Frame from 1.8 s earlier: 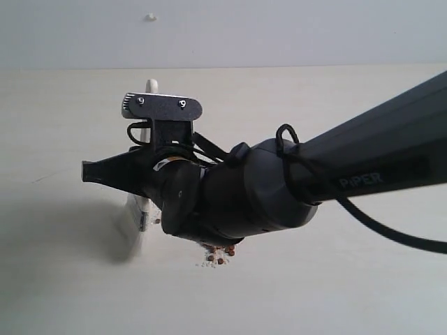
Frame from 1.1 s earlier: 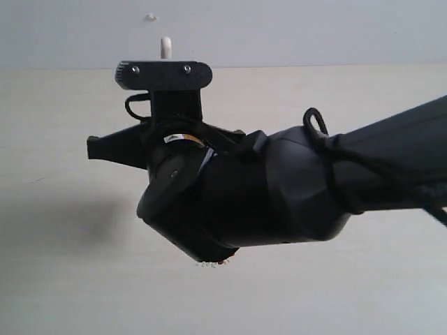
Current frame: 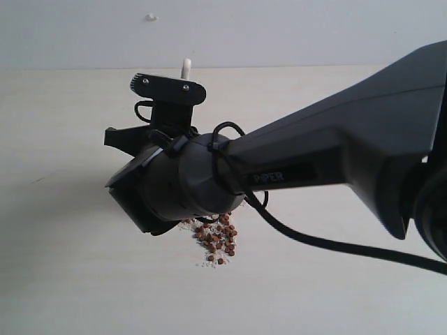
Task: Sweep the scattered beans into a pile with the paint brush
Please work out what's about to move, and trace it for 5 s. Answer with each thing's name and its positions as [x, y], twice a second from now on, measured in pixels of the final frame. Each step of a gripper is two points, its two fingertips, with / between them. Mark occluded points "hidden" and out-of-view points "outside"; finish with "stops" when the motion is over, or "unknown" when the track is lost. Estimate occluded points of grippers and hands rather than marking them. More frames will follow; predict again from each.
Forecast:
wooden paint brush: [168, 154] [181, 144] [154, 151] [155, 159] [163, 166] [168, 168] [160, 187] [175, 222] [208, 253] [209, 233] [208, 210]
robot's right gripper: [172, 130]/[182, 132] [195, 122]/[205, 123] [158, 130]/[169, 129] [145, 142]/[156, 140] [167, 149]/[177, 147] [148, 132]/[159, 128] [183, 171]/[190, 162] [151, 212]/[151, 198] [189, 245]/[190, 236] [199, 220]/[200, 213] [188, 199]/[188, 193]

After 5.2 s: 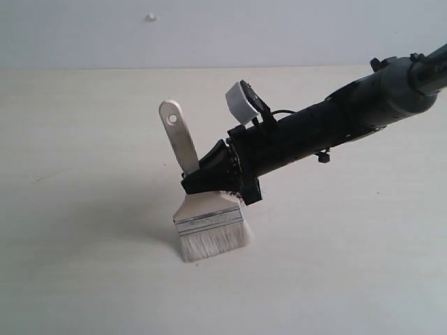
wooden paint brush: [204, 197] [193, 166] [196, 127] [289, 117] [298, 111] [280, 106] [261, 100] [241, 94] [258, 143] [249, 159] [244, 159]
robot's right gripper: [184, 188]/[184, 182] [174, 160]/[175, 154] [174, 117]/[176, 113] [272, 95]/[281, 91] [288, 92]/[299, 90] [268, 123]/[277, 120] [220, 133]/[229, 132] [228, 81]/[238, 79] [245, 130]/[255, 127] [239, 146]/[248, 145] [237, 142]/[247, 142]

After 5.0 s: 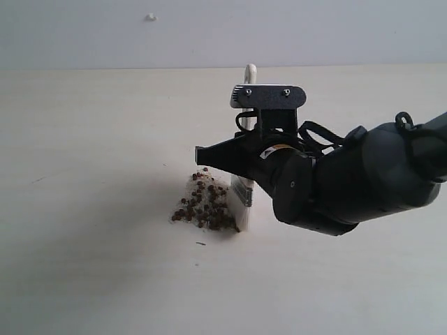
wooden paint brush: [244, 159] [240, 146] [236, 133] [233, 120] [207, 113] [181, 105] [173, 135] [178, 121] [223, 101] [253, 123] [269, 129]
robot's right gripper: [237, 142]/[247, 142] [224, 89]/[233, 84] [235, 56]/[242, 50] [216, 112]/[221, 107] [188, 96]/[193, 89] [175, 101]/[178, 93] [162, 149]/[161, 141] [160, 151]/[159, 143] [200, 95]/[205, 90] [230, 132]/[238, 128] [245, 106]/[254, 102]

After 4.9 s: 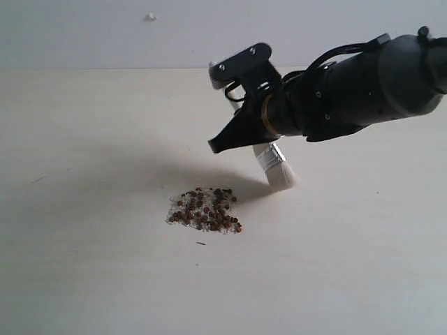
wooden paint brush: [262, 138] [297, 91] [374, 155] [340, 192] [323, 215] [326, 216] [325, 220] [323, 223] stops
robot's right gripper: [239, 125]/[247, 120] [272, 73]/[283, 70] [339, 126]/[351, 126] [303, 172]/[311, 174] [299, 188]/[308, 190] [301, 184]/[327, 186] [368, 133]/[368, 133] [379, 176]/[380, 176] [397, 176]/[397, 176] outside outside

